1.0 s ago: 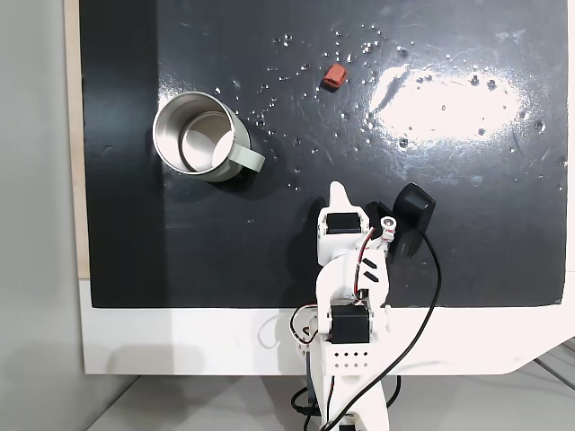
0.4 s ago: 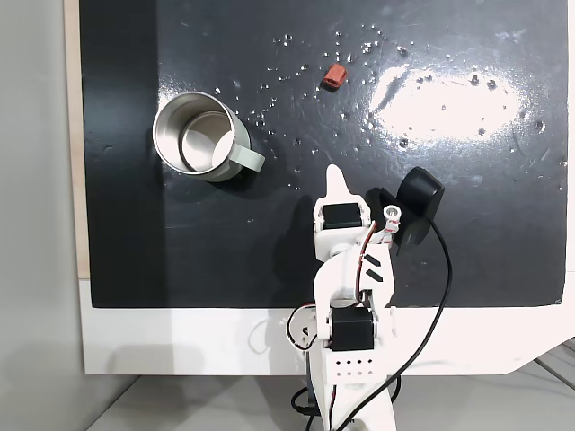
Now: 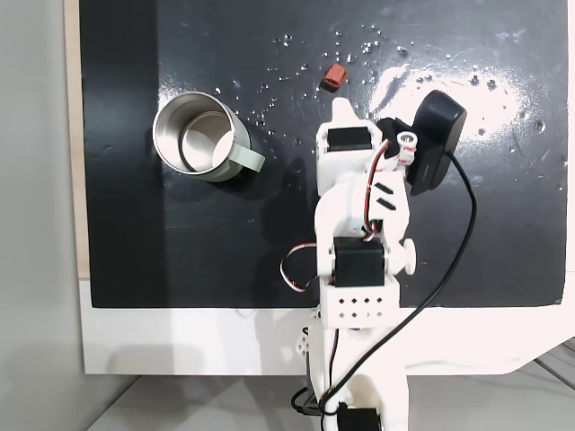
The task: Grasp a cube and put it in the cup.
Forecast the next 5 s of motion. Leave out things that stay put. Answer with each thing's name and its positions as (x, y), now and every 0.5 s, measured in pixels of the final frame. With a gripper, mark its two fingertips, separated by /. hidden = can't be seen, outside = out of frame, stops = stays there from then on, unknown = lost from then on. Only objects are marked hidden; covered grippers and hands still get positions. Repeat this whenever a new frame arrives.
gripper: (338, 94)/(338, 94) (349, 44)/(349, 44) (345, 50)/(345, 49) (338, 62)/(338, 62) (335, 79)/(347, 46) (335, 86)/(348, 50) (330, 92)/(340, 61) (331, 93)/(334, 83) (333, 74)/(335, 66) (340, 48)/(343, 37) (241, 98)/(237, 89)

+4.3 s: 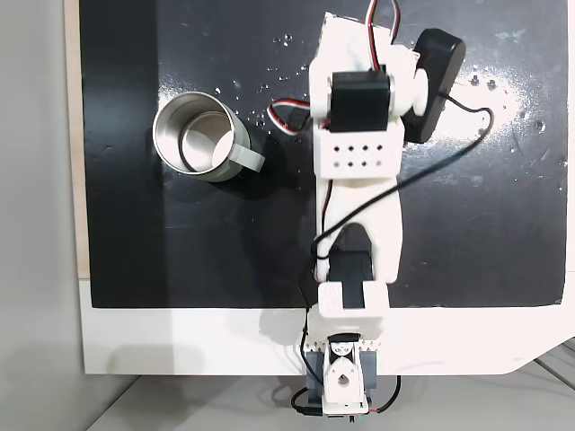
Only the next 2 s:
gripper: (337, 53)/(340, 43) (299, 67)/(300, 56) (203, 143)/(197, 135) (209, 149)/(201, 139) (210, 149)/(190, 122)

